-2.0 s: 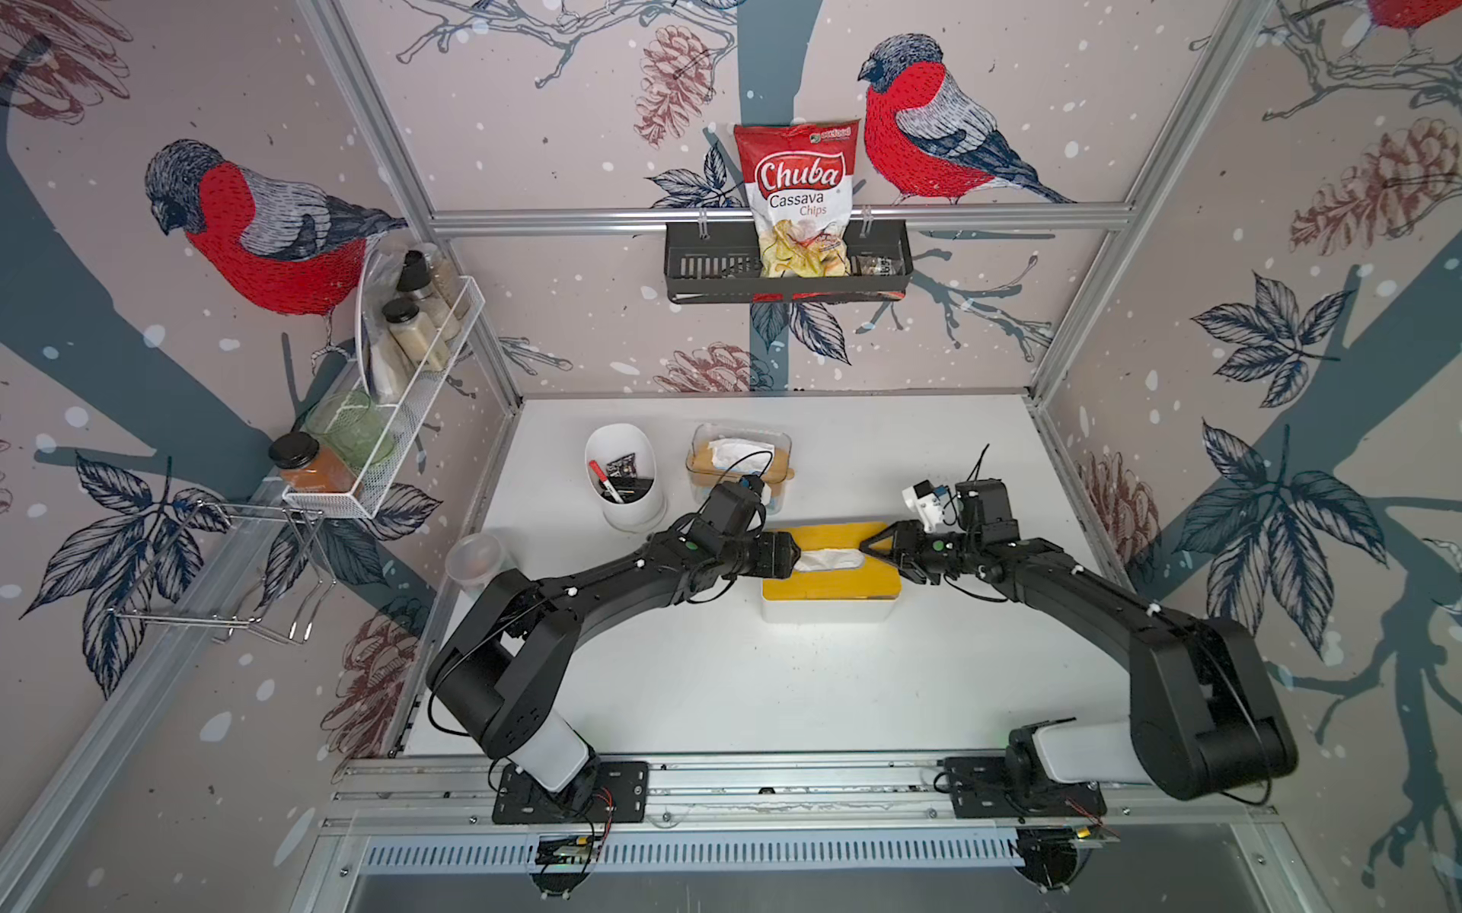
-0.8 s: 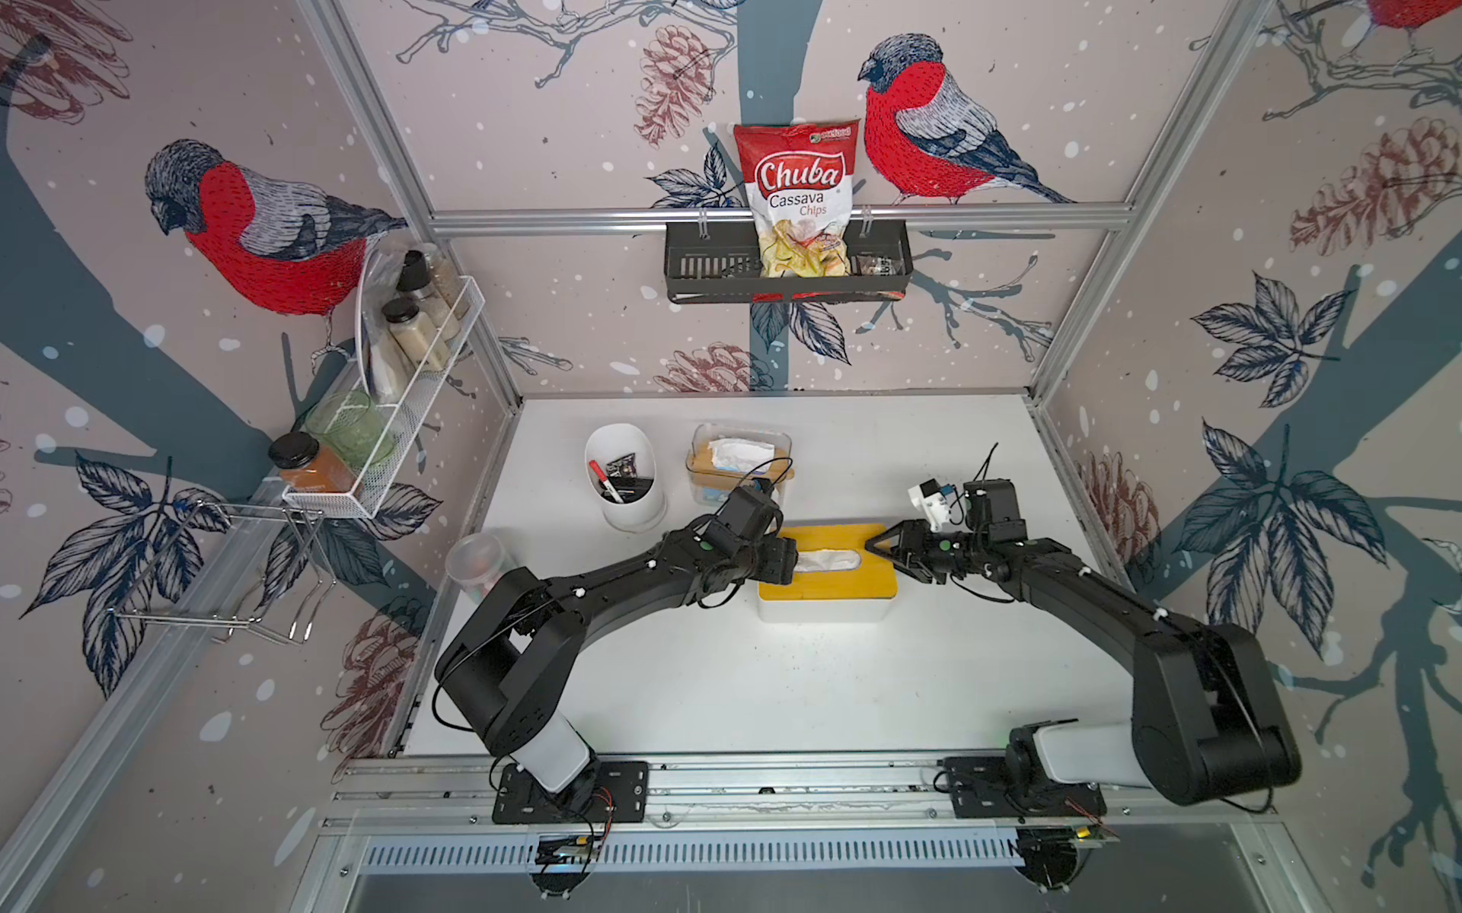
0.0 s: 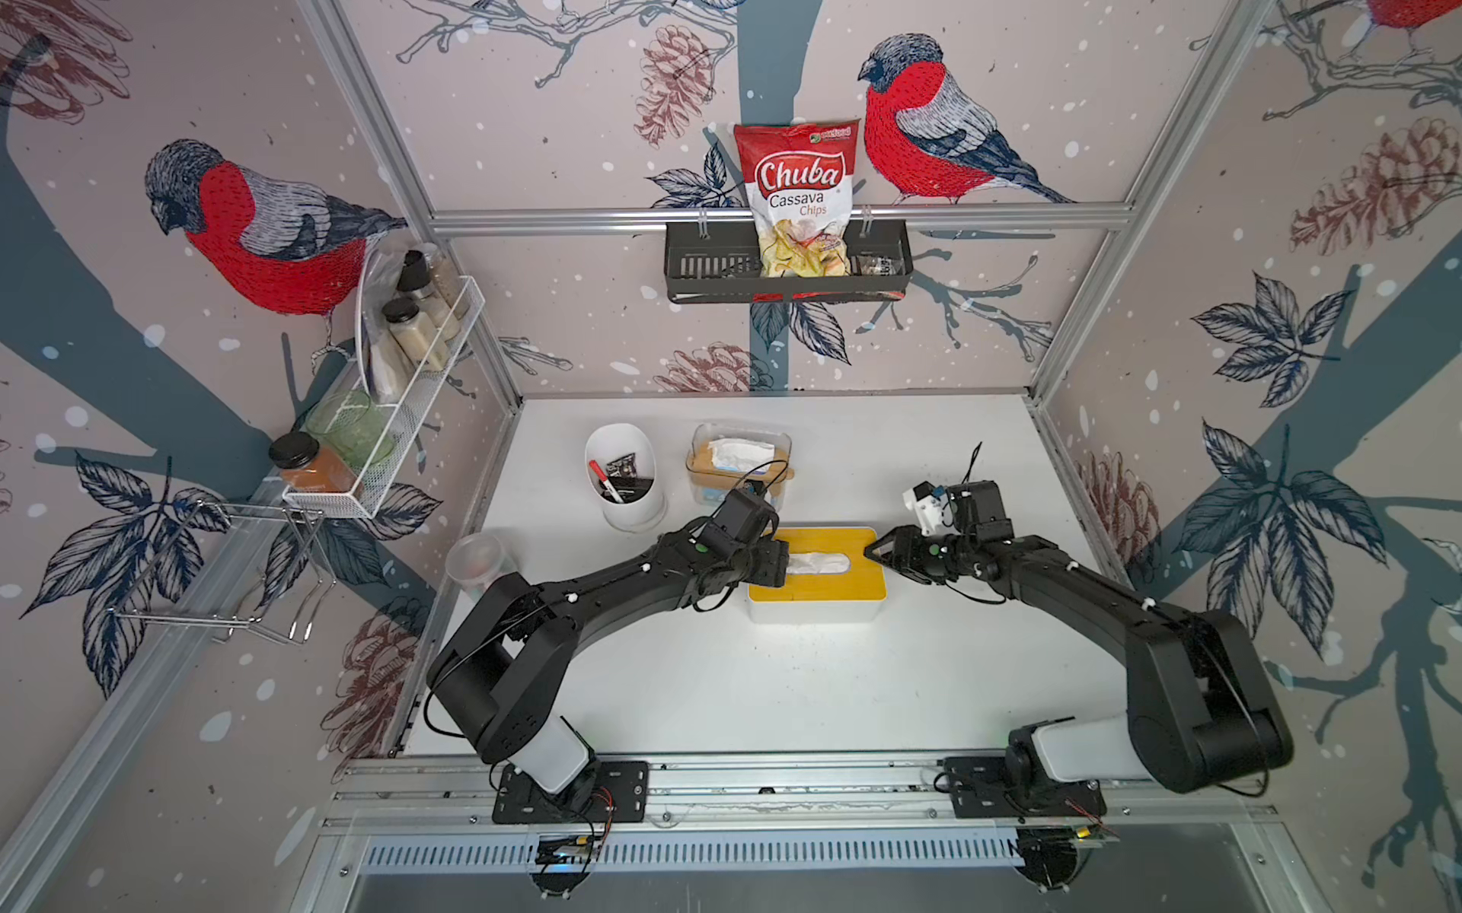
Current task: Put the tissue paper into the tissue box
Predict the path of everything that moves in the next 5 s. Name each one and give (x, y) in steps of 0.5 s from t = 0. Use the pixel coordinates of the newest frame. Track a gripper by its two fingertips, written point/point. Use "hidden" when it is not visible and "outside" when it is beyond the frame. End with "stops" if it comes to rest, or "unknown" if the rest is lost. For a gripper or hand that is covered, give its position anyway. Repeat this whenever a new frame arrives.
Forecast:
robot's left gripper: (749, 553)/(787, 559) (736, 540)/(779, 545) (728, 542)/(768, 542) (724, 543)/(764, 543) (719, 532)/(759, 531) (704, 516)/(748, 516) (663, 510)/(707, 505) stops
robot's right gripper: (866, 555)/(881, 563) (873, 540)/(891, 552) (851, 520)/(886, 522) (832, 537)/(862, 537) (851, 555)/(872, 555) (814, 556)/(836, 545) (775, 583)/(783, 573) (766, 578)/(773, 569) (766, 580)/(773, 570) (766, 581)/(773, 571) (771, 568)/(772, 567)

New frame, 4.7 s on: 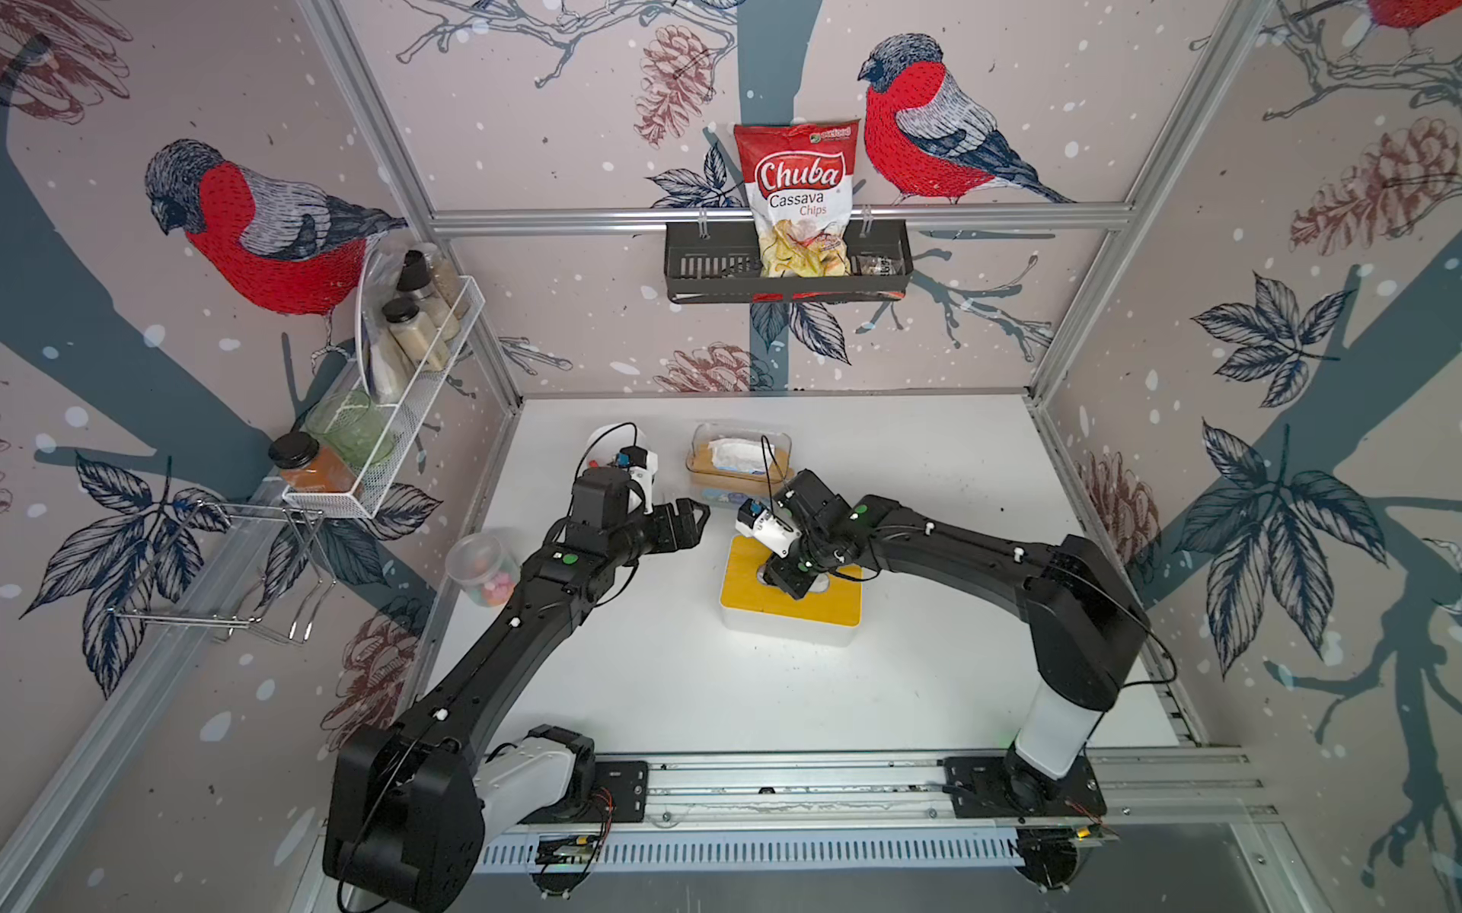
white tissue box: (793, 591) (793, 591) (793, 591) (793, 591) (793, 591) (793, 591) (793, 591) (802, 576) (816, 552) stops
yellow slotted lid: (793, 582) (793, 582) (793, 582) (793, 582) (793, 582) (793, 582) (793, 582) (802, 566) (816, 541) stops
white tissue paper: (790, 580) (787, 579) (784, 578) (783, 577) (783, 575) (782, 570) (783, 569) (792, 553) (804, 530) stops
robot's left gripper: (665, 515)/(707, 510) (666, 516)/(708, 511) (668, 517)/(710, 512) (668, 516)/(709, 511) (670, 517)/(711, 512) (672, 522)/(712, 517) (690, 568)/(724, 559) (728, 595)/(753, 585) (748, 546)/(772, 536) (658, 503)/(701, 496) (545, 534)/(601, 512)
robot's right gripper: (766, 580)/(771, 573) (774, 558)/(776, 557) (757, 575)/(761, 571) (786, 563)/(807, 548) (766, 607)/(777, 593) (818, 531)/(839, 521) (854, 560)/(884, 562) (843, 574)/(862, 579) (866, 513)/(884, 523) (920, 465)/(963, 478) (991, 483)/(1048, 511)

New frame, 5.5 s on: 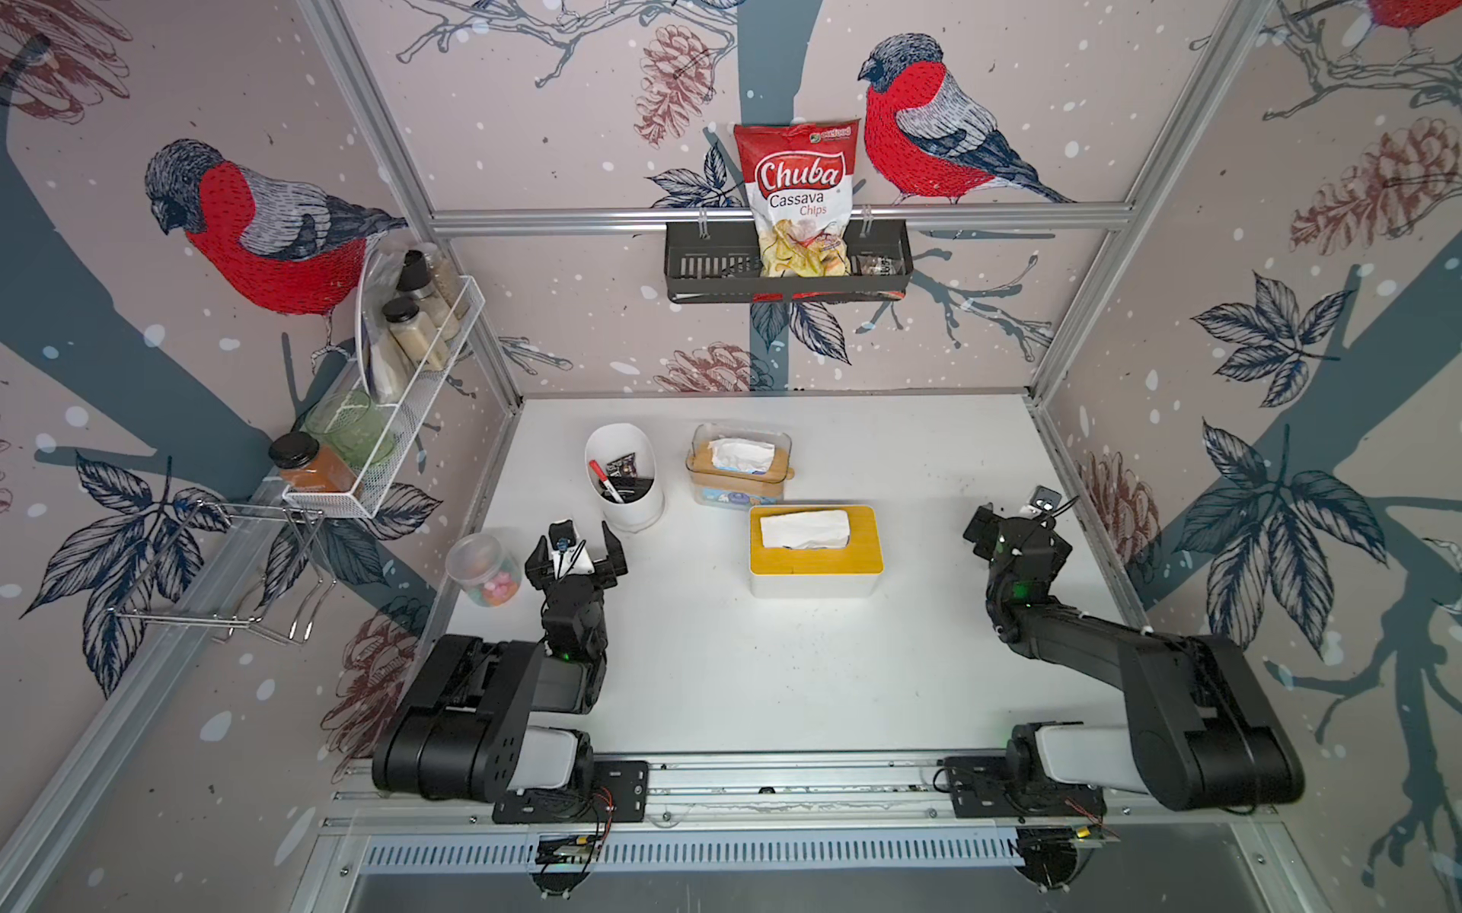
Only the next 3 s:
robot's left gripper: (546, 539)/(602, 525) (558, 512)/(612, 506) (555, 523)/(610, 514) (560, 514)/(614, 508) stops

